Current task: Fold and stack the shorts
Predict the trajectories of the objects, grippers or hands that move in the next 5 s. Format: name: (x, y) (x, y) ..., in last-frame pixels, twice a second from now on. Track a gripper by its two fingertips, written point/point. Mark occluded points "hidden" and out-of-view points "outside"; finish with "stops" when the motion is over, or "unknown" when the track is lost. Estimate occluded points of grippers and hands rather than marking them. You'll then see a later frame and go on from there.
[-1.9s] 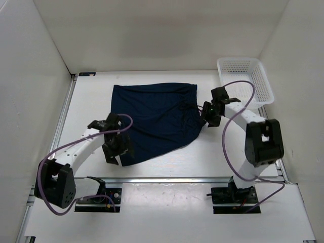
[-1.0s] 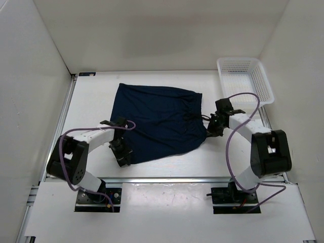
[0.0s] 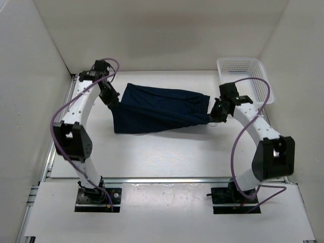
navy blue shorts: (157, 108) (156, 103) (156, 100) (156, 100) (156, 102) (156, 125) (159, 142) stops
robot's left gripper: (117, 105)/(117, 105) (118, 83)/(127, 74) (111, 99)/(123, 91) (120, 124)/(132, 117) (121, 118)/(121, 118) (113, 137)/(113, 137) (108, 131)/(117, 125) (124, 125)/(138, 122) (132, 119)/(134, 118) (125, 121)/(137, 119) (132, 118)/(133, 118)
robot's right gripper: (210, 120)/(210, 120) (199, 81)/(209, 87) (196, 103)/(209, 109) (192, 99)/(202, 106) (193, 103)/(195, 104) (203, 135)/(205, 136) (208, 144)/(223, 150) (210, 138)/(221, 141) (209, 140)/(220, 142) (213, 140)/(215, 141) (212, 140)/(215, 141)

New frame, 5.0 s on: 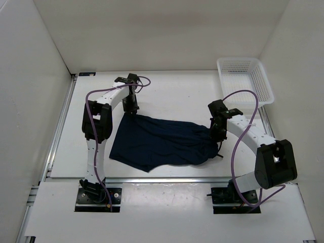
navy blue shorts: (159, 142) (159, 142) (159, 142) (158, 140) (156, 137) stops
robot's left gripper: (132, 118)/(133, 117) (129, 119)/(140, 116) (134, 118)/(134, 118) (121, 113)/(121, 113) (115, 115)/(116, 115) (106, 113)/(118, 108) (106, 125)/(118, 120) (107, 136)/(119, 129) (116, 142)/(119, 141) stops
robot's right gripper: (212, 140)/(215, 141) (212, 141)/(215, 141) (213, 141)/(215, 141) (214, 134)/(214, 134) (206, 121)/(212, 121) (213, 116)/(213, 116) (198, 123)/(198, 123) (197, 108)/(206, 110) (201, 124)/(214, 127) (202, 137)/(215, 145) (201, 129)/(209, 138)

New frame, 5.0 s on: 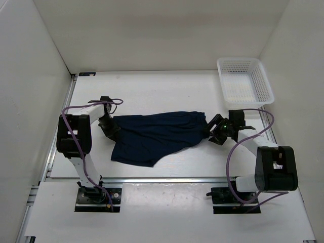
navy blue shorts: (154, 136) (154, 136) (154, 136) (153, 135) (153, 135) (153, 135) (152, 135) (161, 130) (168, 127) (172, 129) (171, 130)
robot's left gripper: (118, 141)/(118, 141) (118, 141)/(118, 141) (118, 141)/(118, 141) (118, 141)/(118, 141) (118, 141)/(118, 141) (118, 141)/(118, 141) (118, 139)/(118, 138) (125, 132)/(125, 132) (125, 125)/(139, 119) stops
robot's right gripper: (201, 130)/(209, 139) (204, 126)/(212, 135) (204, 131)/(206, 132) (200, 130)/(202, 131) (196, 120)/(209, 125) (195, 132)/(201, 133) (195, 132)/(200, 133) (207, 123)/(210, 123) (212, 113)/(213, 114) (211, 129)/(227, 130) (218, 129)/(232, 138)

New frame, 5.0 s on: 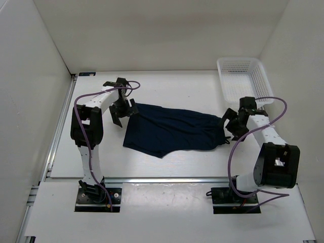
robot's left gripper: (123, 126)/(137, 121) (123, 128)/(137, 123) (123, 128)/(137, 123) (122, 129)/(137, 123) (121, 129)/(134, 124) (118, 130)/(132, 124) (119, 130)/(132, 124) (119, 130)/(133, 125) (118, 135)/(133, 130) (126, 137)/(135, 133) (123, 135)/(123, 135)
robot's right gripper: (218, 129)/(232, 138) (215, 137)/(225, 150) (218, 135)/(223, 142) (223, 134)/(223, 134) (214, 115)/(214, 115) (205, 117)/(206, 117) (218, 130)/(226, 133) (223, 127)/(234, 132) (212, 128)/(216, 129) (207, 126)/(212, 127) (199, 121)/(213, 125)

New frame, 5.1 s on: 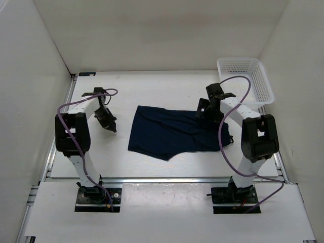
navy blue shorts: (175, 132) (175, 132) (175, 131) (167, 131) (151, 132) (150, 131) (152, 131) (161, 128) (169, 127) (172, 125) (170, 125)
robot's left gripper: (116, 131)/(116, 131) (117, 128)/(131, 121) (130, 137)/(142, 135) (122, 135)/(122, 135) (109, 135)/(117, 131) (109, 134)/(117, 130) (109, 134)/(117, 130) (109, 135)/(121, 130) (114, 132)/(124, 128) (133, 144)/(137, 143) (125, 137)/(134, 133)
robot's right gripper: (198, 120)/(213, 124) (200, 113)/(215, 117) (208, 108)/(224, 114) (211, 114)/(227, 120) (200, 124)/(215, 128) (187, 126)/(199, 126) (191, 125)/(193, 125) (206, 127)/(208, 127) (211, 115)/(213, 115) (209, 102)/(212, 102) (202, 100)/(204, 100)

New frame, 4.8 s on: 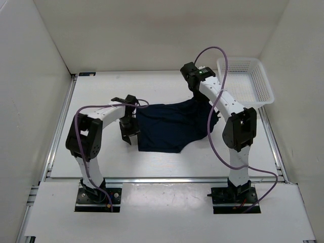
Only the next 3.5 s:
navy blue shorts: (174, 125) (164, 125) (157, 127) stops
robot's left gripper: (131, 144)/(139, 141) (115, 132)/(124, 128) (108, 135)/(118, 130) (125, 131)/(139, 126) (134, 130)/(144, 126) (140, 123)/(140, 123) (128, 123)/(143, 119) (108, 105)/(125, 98)
robot's right gripper: (206, 102)/(208, 101) (186, 96)/(188, 95) (142, 108)/(157, 108) (178, 112)/(185, 113) (184, 123)/(199, 124) (186, 123)/(201, 124) (191, 122)/(207, 123) (222, 117)/(241, 124)

